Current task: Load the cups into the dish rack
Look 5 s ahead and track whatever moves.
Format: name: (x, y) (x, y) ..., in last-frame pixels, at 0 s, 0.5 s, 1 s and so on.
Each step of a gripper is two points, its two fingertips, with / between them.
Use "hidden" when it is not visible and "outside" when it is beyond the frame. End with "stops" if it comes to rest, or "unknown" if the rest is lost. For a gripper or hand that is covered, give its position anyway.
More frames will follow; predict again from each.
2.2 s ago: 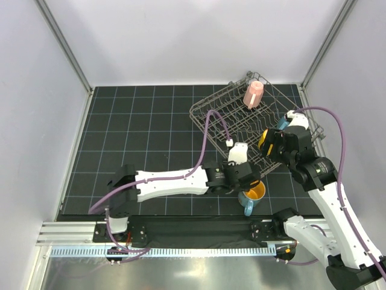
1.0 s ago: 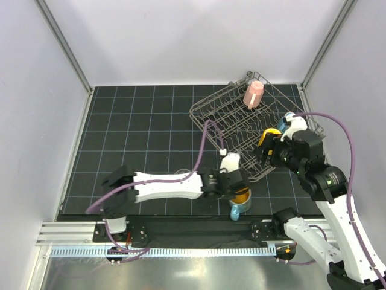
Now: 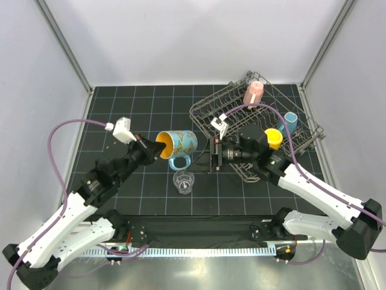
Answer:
blue butterfly mug with orange interior: (177, 146) (168, 143) (164, 142) (162, 141) (165, 140) (188, 133) (223, 112) (239, 107) (239, 105) (239, 106) (239, 109)
robot's left gripper: (164, 143)/(164, 143) (153, 142)/(153, 142) (155, 144)/(155, 144) (154, 142)/(154, 142) (154, 145)/(154, 144) (148, 161)/(146, 154) (148, 169)/(149, 160) (150, 172)/(151, 163) (150, 175)/(151, 166) (150, 176)/(152, 167) (152, 179)/(154, 169)
robot's right gripper: (187, 169)/(195, 166) (175, 167)/(179, 166) (171, 158)/(172, 159) (164, 156)/(165, 157) (164, 156)/(165, 156) (185, 147)/(188, 147) (228, 123)/(232, 124) (239, 118)/(242, 119) (237, 115)/(241, 116) (236, 119)/(239, 120) (230, 116)/(245, 119)

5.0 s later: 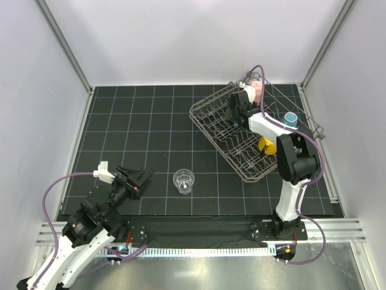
clear glass tumbler: (184, 181) (184, 181) (184, 181) (184, 181) (184, 181) (184, 181) (184, 181) (185, 181) (185, 180) (185, 175) (175, 175)
robot's left gripper: (152, 179)/(154, 169) (156, 182)/(162, 171) (154, 181)/(164, 169) (155, 173)/(168, 164) (160, 177)/(174, 170) (167, 180)/(180, 174) (174, 182)/(185, 178) (176, 184)/(183, 181) (178, 186)/(178, 186) (178, 179)/(178, 179) (170, 177)/(170, 177)
robot's right gripper: (230, 116)/(245, 119) (225, 124)/(241, 126) (218, 134)/(235, 134) (220, 136)/(237, 136) (222, 136)/(239, 135) (222, 140)/(240, 139) (226, 141)/(244, 140) (225, 146)/(241, 144) (217, 156)/(232, 151) (214, 160)/(228, 154) (203, 164)/(215, 158)

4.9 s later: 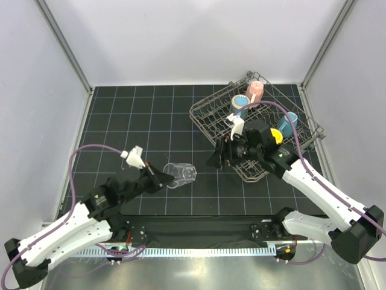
clear glass tumbler: (179, 175) (163, 175) (162, 177) (163, 178) (163, 180) (163, 181) (169, 175) (207, 150) (241, 139) (251, 144) (249, 147)
robot's left gripper: (173, 177)/(173, 177) (159, 176)/(159, 176) (160, 176)/(160, 176) (161, 177)/(161, 177) (162, 178)/(162, 178) (162, 178)/(162, 178) (159, 180)/(162, 178) (151, 185)/(158, 179) stops
robot's right gripper: (207, 163)/(219, 157) (188, 173)/(196, 164) (176, 182)/(179, 171) (168, 185)/(168, 175) (165, 184)/(164, 175) (164, 182)/(164, 176) (168, 179)/(170, 172) (207, 143)/(220, 144) (237, 137)/(254, 140) (246, 140)/(262, 144) (243, 143)/(259, 147)

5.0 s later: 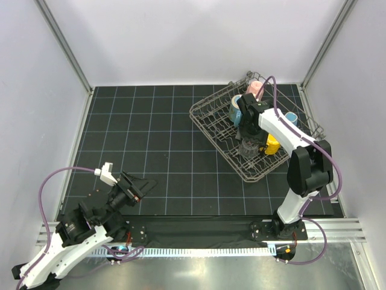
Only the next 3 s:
robot's left gripper: (151, 187)/(157, 180) (151, 187)/(157, 180) (152, 188)/(158, 180) (152, 189)/(159, 181) (163, 188)/(170, 180) (158, 148)/(168, 138) (150, 156)/(156, 149)
robot's right gripper: (243, 143)/(259, 147) (241, 146)/(257, 150) (240, 147)/(255, 151) (239, 149)/(260, 153) (239, 144)/(260, 147) (236, 151)/(257, 152) (232, 156)/(250, 157)

